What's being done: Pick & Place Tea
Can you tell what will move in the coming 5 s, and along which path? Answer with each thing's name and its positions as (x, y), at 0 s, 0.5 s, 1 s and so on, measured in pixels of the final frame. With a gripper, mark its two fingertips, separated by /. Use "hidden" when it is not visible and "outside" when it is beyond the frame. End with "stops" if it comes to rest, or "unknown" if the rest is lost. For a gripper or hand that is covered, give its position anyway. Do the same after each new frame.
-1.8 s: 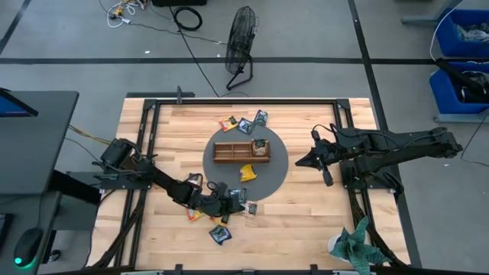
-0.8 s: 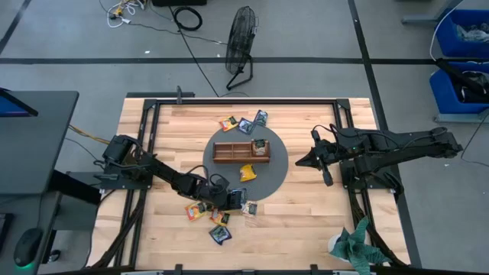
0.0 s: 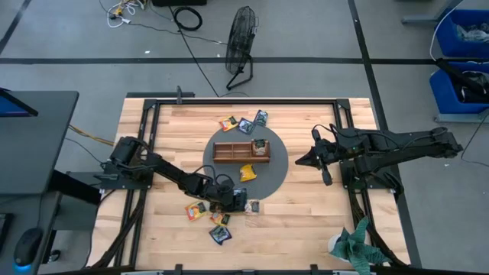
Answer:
beige tea packet: (251, 207) (253, 207) (261, 206) (273, 184) (277, 160) (283, 151) (283, 151) (284, 151) (286, 149) (288, 145) (274, 146)
robot's left gripper: (239, 213)/(244, 212) (242, 212)/(243, 212) (252, 207)/(252, 207) (264, 187)/(264, 187) (269, 165)/(269, 165) (275, 156)/(275, 156) (275, 156)/(275, 156) (275, 157)/(275, 157) (275, 155)/(276, 155) (270, 148)/(271, 151) (238, 133)/(240, 136)
robot's right gripper: (295, 163)/(295, 163) (296, 163)/(295, 163) (295, 162)/(295, 162) (295, 162)/(294, 160) (293, 158)/(293, 153) (292, 153)/(293, 147) (288, 154)/(288, 150) (288, 151)/(288, 151) (291, 149)/(291, 149) (297, 141)/(297, 141) (279, 150)/(279, 150)

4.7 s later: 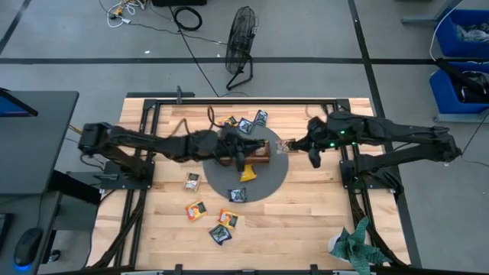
beige tea packet: (287, 146) (266, 146) (261, 144) (259, 145) (259, 148) stops
robot's left gripper: (258, 143)/(259, 146) (228, 128)/(230, 131) (212, 122)/(214, 125) (211, 124)/(212, 128) (210, 124)/(212, 128) (210, 124)/(212, 128) (210, 124)/(212, 128) (210, 125)/(212, 128) (209, 132)/(211, 135) (202, 140)/(203, 143) (194, 157)/(195, 159)
robot's right gripper: (291, 147)/(291, 147) (272, 146)/(272, 146) (265, 139)/(265, 139) (264, 140)/(264, 140) (263, 144)/(263, 144) (263, 145)/(263, 144) (263, 148)/(263, 143) (250, 146)/(250, 141) (241, 141)/(241, 140) (241, 141)/(241, 141) (258, 138)/(258, 138)

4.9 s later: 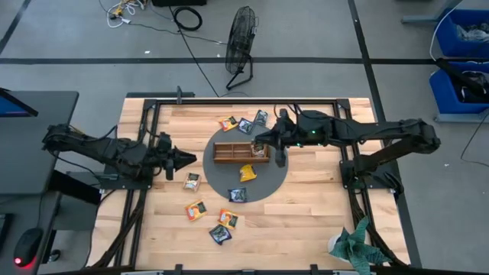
beige tea packet: (193, 181) (193, 181) (193, 181) (193, 181) (193, 181) (193, 181) (191, 180) (191, 180) (198, 180) (208, 167) (217, 154)
robot's left gripper: (196, 157)/(196, 159) (190, 174)/(191, 175) (181, 187)/(183, 187) (173, 185)/(179, 184) (176, 188)/(185, 185) (181, 189)/(190, 186) (182, 188)/(186, 187) (185, 185)/(185, 185) (193, 184)/(193, 184) (204, 170)/(204, 170) (212, 157)/(212, 157)
robot's right gripper: (256, 138)/(256, 138) (261, 138)/(261, 138) (262, 139)/(262, 139) (262, 140)/(262, 140) (263, 140)/(263, 140) (264, 143)/(264, 143) (264, 143)/(264, 143) (264, 143)/(264, 143) (264, 144)/(264, 143) (263, 146)/(264, 144) (252, 153)/(254, 147)

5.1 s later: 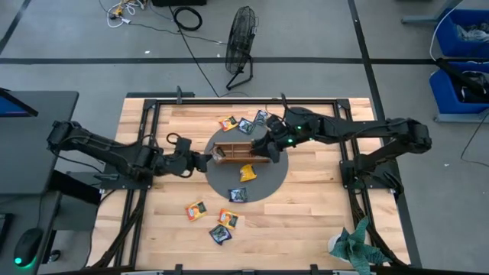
beige tea packet: (218, 154) (219, 152) (219, 152) (219, 151) (219, 151) (238, 149) (250, 146) (258, 144) stops
robot's left gripper: (212, 155)/(212, 155) (212, 154)/(212, 154) (213, 154)/(213, 154) (213, 154)/(213, 154) (213, 154)/(214, 154) (209, 152)/(211, 153) (200, 145)/(202, 147) stops
robot's right gripper: (249, 153)/(250, 147) (228, 152)/(231, 146) (221, 157)/(224, 150) (220, 156)/(224, 150) (222, 152)/(223, 152) (243, 148)/(243, 148) (261, 139)/(261, 139) (264, 145)/(264, 145) (265, 150)/(265, 150) stops

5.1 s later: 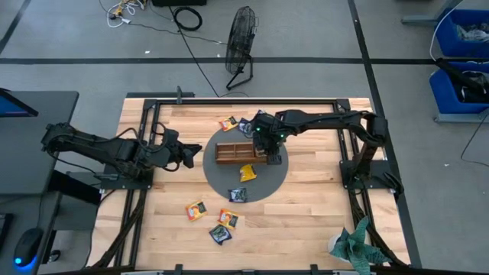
yellow-orange tea packet: (196, 211) (196, 211) (196, 211) (196, 211) (196, 211) (196, 211) (196, 211) (196, 211) (198, 208) (207, 202) (219, 190)
robot's left gripper: (200, 145)/(202, 147) (201, 157)/(203, 159) (193, 168)/(195, 170) (184, 187)/(185, 188) (180, 205)/(184, 209) (181, 210)/(187, 215) (185, 210)/(190, 213) (187, 207)/(192, 209) (191, 207)/(191, 207) (201, 201)/(201, 201) (216, 191)/(216, 191)
robot's right gripper: (265, 153)/(264, 147) (251, 157)/(251, 149) (242, 162)/(242, 162) (262, 155)/(262, 155) (268, 164)/(268, 164) (269, 171)/(269, 171) (271, 175)/(271, 175) (271, 173)/(271, 173) (271, 172)/(271, 172) (270, 171)/(270, 170) (269, 168)/(269, 167)

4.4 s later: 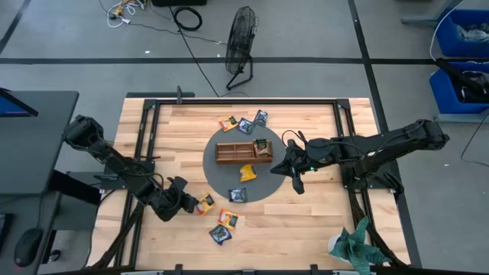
yellow-orange tea packet: (204, 204) (217, 192) (229, 180) (238, 168) (241, 160) (244, 159) (244, 158) (244, 158) (245, 153) (250, 141) (252, 132)
robot's left gripper: (199, 203)/(199, 203) (213, 195)/(213, 195) (226, 179)/(226, 179) (231, 165)/(231, 165) (234, 155)/(234, 155) (237, 154)/(237, 154) (237, 154)/(237, 154) (237, 154)/(237, 154) (237, 153)/(237, 153) (229, 143)/(231, 147) (209, 126)/(211, 130)
robot's right gripper: (271, 172)/(271, 172) (269, 168)/(269, 168) (267, 163)/(267, 162) (266, 155)/(266, 155) (263, 155)/(263, 150) (255, 155)/(256, 151) (249, 158)/(250, 154) (247, 152)/(247, 150) (248, 152)/(248, 152) (254, 142)/(254, 142) (257, 129)/(257, 129)

